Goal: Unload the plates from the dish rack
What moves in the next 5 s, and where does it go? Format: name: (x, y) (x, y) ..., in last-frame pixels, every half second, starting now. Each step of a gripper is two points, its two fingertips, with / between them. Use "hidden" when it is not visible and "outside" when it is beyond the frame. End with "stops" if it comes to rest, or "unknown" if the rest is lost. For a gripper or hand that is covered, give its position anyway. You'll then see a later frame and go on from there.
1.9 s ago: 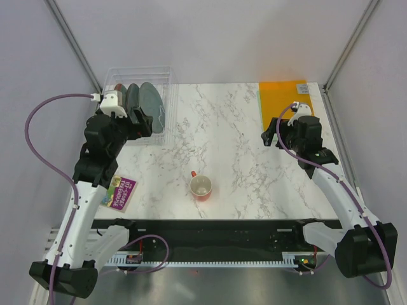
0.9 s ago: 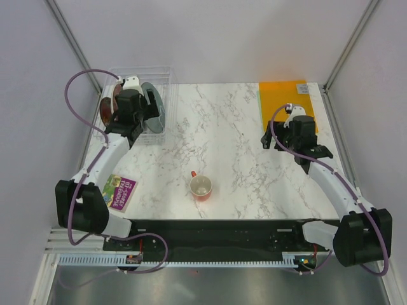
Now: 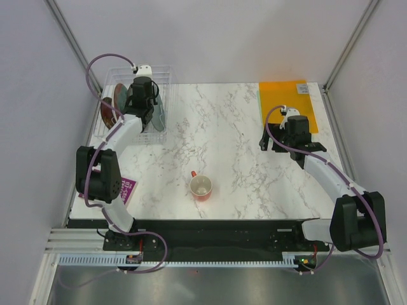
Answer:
grey-green plate: (154, 107) (153, 100) (166, 91) (191, 116) (208, 124) (209, 128) (235, 129) (250, 136) (245, 144) (239, 146) (236, 141)
robot's left gripper: (146, 95)/(146, 95) (145, 86)/(145, 86) (147, 78)/(147, 78) (177, 106)/(177, 106) (189, 111)/(189, 111) (189, 117)/(190, 117) (189, 123)/(199, 120) (174, 121)/(188, 119) (154, 129)/(172, 126) (151, 130)/(170, 127) (148, 133)/(167, 129)
robot's right gripper: (260, 143)/(280, 144) (261, 141)/(281, 141) (253, 134)/(271, 135) (232, 127)/(245, 128) (226, 131)/(237, 132) (232, 133)/(232, 133) (254, 128)/(254, 128) (268, 133)/(268, 133) (263, 142)/(264, 143) (259, 148)/(259, 148) (257, 142)/(258, 142)

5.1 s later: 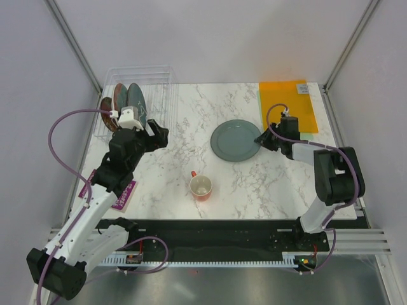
dark teal plate: (136, 105) (136, 105) (136, 105) (136, 105) (138, 107) (139, 106) (148, 97) (172, 103) (204, 128) (209, 132) (223, 135)
robot's left gripper: (148, 133)/(167, 130) (144, 134)/(165, 130) (125, 110)/(146, 105) (122, 104)/(142, 101) (128, 105)/(128, 105) (129, 102)/(129, 102) (128, 89)/(128, 89) (158, 106)/(158, 106) (185, 125)/(185, 125) (188, 133)/(188, 133) (173, 129)/(186, 126)
robot's right gripper: (257, 141)/(259, 143) (259, 136)/(275, 144) (266, 131)/(285, 137) (263, 140)/(282, 145) (262, 141)/(281, 146) (262, 141)/(281, 146) (262, 140)/(281, 144) (242, 129)/(258, 130) (227, 131)/(241, 132) (225, 132)/(226, 132) (246, 132)/(246, 132)

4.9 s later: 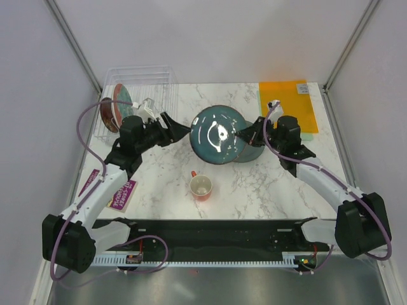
dark teal plate: (219, 135) (248, 135) (242, 138) stops
red plate with teal flower: (123, 107) (123, 107) (123, 107) (123, 107) (123, 107) hidden (123, 107) hidden hidden hidden (169, 117)
robot's left gripper: (178, 132)/(189, 128) (144, 128)/(162, 125) (127, 130)/(149, 126) (129, 131)/(150, 127) (129, 131)/(152, 128) (109, 112)/(132, 107) (107, 102)/(126, 99) (117, 102)/(117, 102) (116, 102)/(116, 102) (102, 86)/(102, 86) (136, 101)/(136, 101)
robot's right gripper: (238, 133)/(238, 133) (264, 136)/(264, 136) (257, 140)/(258, 140) (251, 137)/(261, 144) (252, 143)/(269, 147) (261, 135)/(281, 138) (260, 138)/(280, 141) (259, 140)/(279, 143) (259, 140)/(278, 143) (259, 140)/(279, 143) (243, 137)/(260, 139)

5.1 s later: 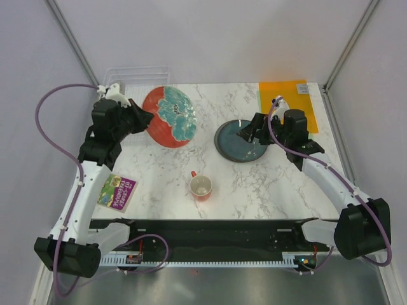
red plate with teal flower: (169, 117) (195, 131) (203, 136) (216, 135) (238, 128) (243, 133) (247, 136) (246, 141) stops
robot's left gripper: (151, 114)/(151, 114) (178, 126)/(178, 126) (185, 133)/(185, 133) (181, 138)/(189, 133) (154, 137)/(170, 134) (147, 143)/(165, 142) (146, 143)/(164, 142) (146, 143)/(164, 142) (141, 143)/(161, 141) (122, 124)/(145, 121) (119, 124)/(142, 121)
robot's right gripper: (237, 133)/(253, 134) (223, 133)/(234, 134) (221, 133)/(222, 133) (230, 134)/(230, 134) (265, 120)/(265, 120) (267, 130)/(267, 130) (263, 138)/(263, 138) (259, 138)/(263, 144) (251, 137)/(261, 144) (247, 139)/(262, 143) (252, 137)/(269, 141)

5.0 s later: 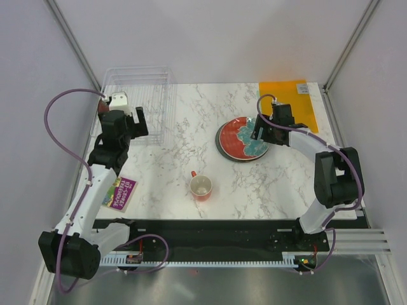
small dark red floral plate: (109, 115) (109, 115) (109, 115) (110, 115) (110, 115) (112, 113) (111, 99) (137, 100) (184, 124) (192, 129) (190, 131)
robot's left gripper: (118, 124)/(141, 121) (99, 115)/(122, 110) (89, 111)/(109, 105) (95, 112)/(113, 106) (100, 112)/(104, 111) (104, 111)/(104, 111) (93, 91)/(93, 91) (128, 101)/(128, 101) (175, 125)/(175, 125) (178, 128)/(178, 128) (175, 131)/(175, 131)
robot's right gripper: (253, 137)/(270, 141) (262, 145)/(281, 148) (262, 142)/(281, 146) (257, 144)/(276, 148) (257, 144)/(275, 148) (257, 145)/(275, 148) (259, 140)/(278, 144) (240, 134)/(256, 136) (217, 133)/(229, 134) (209, 139)/(223, 140) (215, 132)/(231, 132)

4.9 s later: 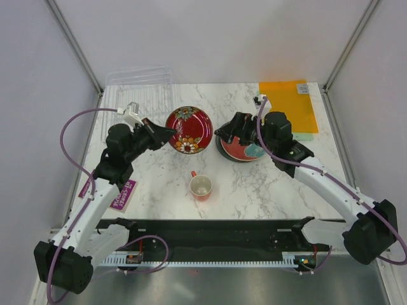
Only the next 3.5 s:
small dark red floral plate: (189, 130) (197, 135) (202, 133) (243, 125) (248, 133) (245, 138) stops
robot's left gripper: (175, 130)/(175, 130) (184, 135)/(184, 135) (186, 135)/(190, 134) (165, 140)/(179, 137) (151, 146)/(170, 142) (148, 147)/(168, 144) (142, 149)/(164, 147) (138, 144)/(160, 142)
robot's right gripper: (216, 132)/(231, 131) (208, 134)/(220, 134) (215, 131)/(215, 131) (259, 123)/(259, 123) (261, 135)/(261, 135) (252, 135)/(261, 139) (263, 131)/(282, 135) (271, 130)/(296, 131)

